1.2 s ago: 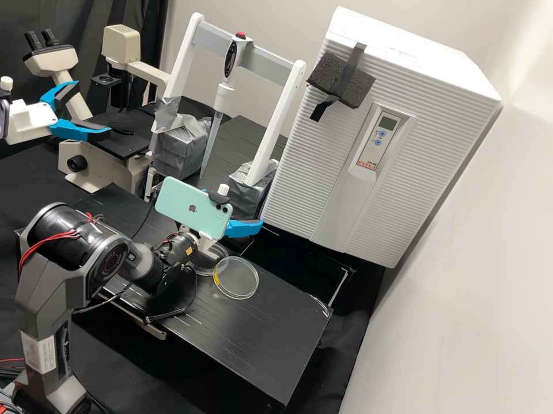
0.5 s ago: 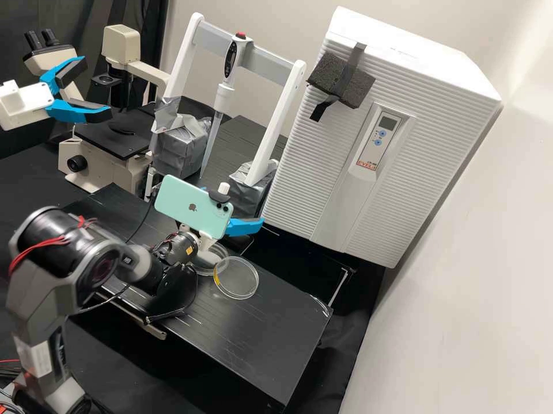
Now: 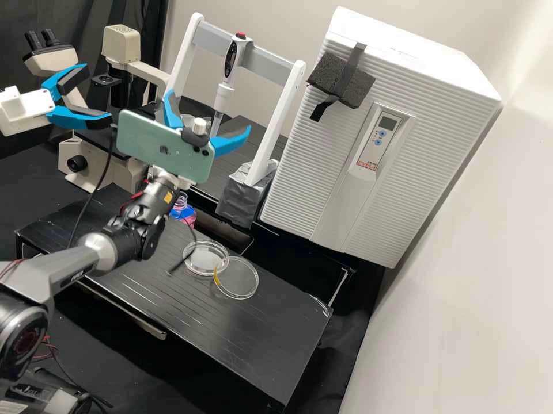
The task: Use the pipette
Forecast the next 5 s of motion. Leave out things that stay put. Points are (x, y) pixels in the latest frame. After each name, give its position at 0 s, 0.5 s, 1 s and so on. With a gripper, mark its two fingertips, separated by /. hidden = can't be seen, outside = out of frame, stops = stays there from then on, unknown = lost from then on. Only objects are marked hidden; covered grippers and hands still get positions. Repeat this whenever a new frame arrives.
white pipette with red button: (224, 97) (224, 97) (224, 97) (224, 97) (224, 97) (224, 97) (224, 98) (223, 98) (221, 96) (220, 91) (219, 87)
robot's left gripper: (94, 116)/(76, 72) (94, 123)/(76, 79) (93, 121)/(72, 78) (93, 121)/(72, 78) (94, 121)/(72, 78) (94, 118)/(71, 76) (94, 118)/(71, 76) (93, 118)/(71, 76) (93, 116)/(70, 75) (93, 116)/(70, 75) (104, 131)/(81, 91)
robot's right gripper: (247, 134)/(176, 99) (246, 99)/(176, 67) (247, 95)/(184, 68) (237, 90)/(218, 82) (242, 95)/(223, 87) (241, 94)/(222, 87) (242, 92)/(222, 84) (235, 91)/(216, 83) (234, 91)/(215, 82) (236, 81)/(216, 72) (232, 84)/(212, 73)

